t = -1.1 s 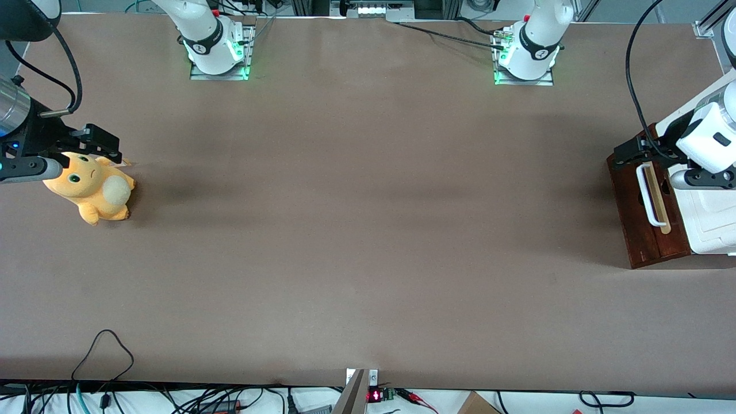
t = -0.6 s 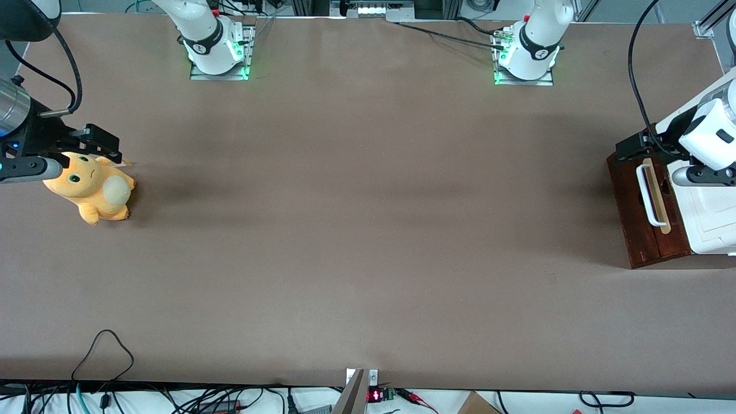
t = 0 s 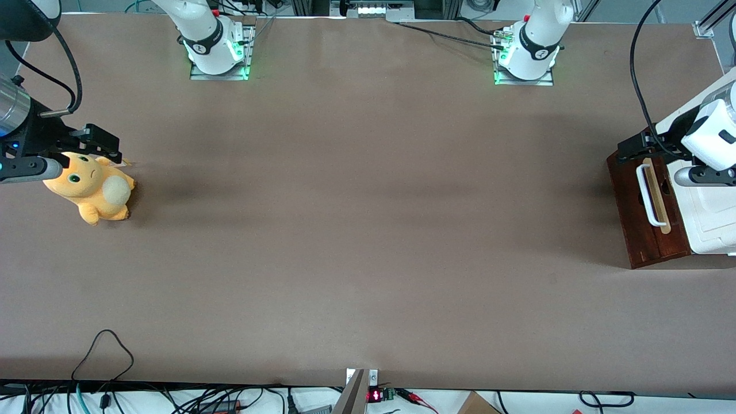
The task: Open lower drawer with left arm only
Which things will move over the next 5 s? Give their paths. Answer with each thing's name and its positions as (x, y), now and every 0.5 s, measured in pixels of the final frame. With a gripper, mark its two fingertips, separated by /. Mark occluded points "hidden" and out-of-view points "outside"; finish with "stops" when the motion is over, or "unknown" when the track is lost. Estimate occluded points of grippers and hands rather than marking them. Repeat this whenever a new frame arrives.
gripper: (617, 161)/(662, 160) (625, 162)/(673, 159) (622, 168)/(669, 154) (619, 177)/(650, 163) (623, 186)/(646, 174) (630, 192)/(651, 182) (641, 195)/(658, 187) (647, 197)/(659, 191) (653, 199)/(664, 195) stops

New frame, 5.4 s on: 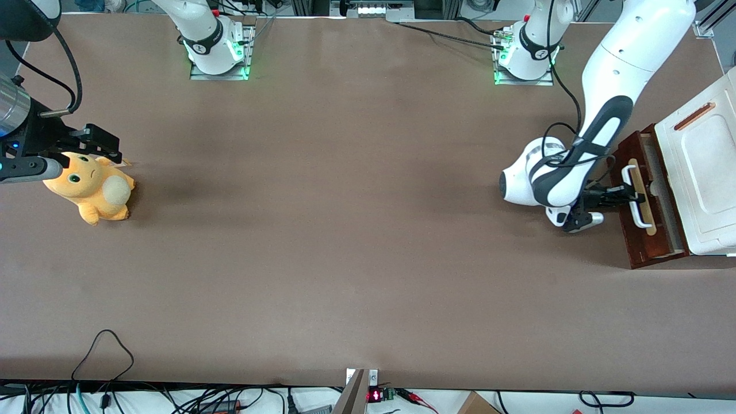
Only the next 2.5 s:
wooden drawer with white handle: (670, 195) (658, 196) (646, 197) stops
gripper: (640, 201)/(645, 199) (615, 203)/(620, 202) (594, 216)/(606, 211) (581, 214)/(612, 204) (569, 187)/(612, 178) (609, 160)/(656, 157)

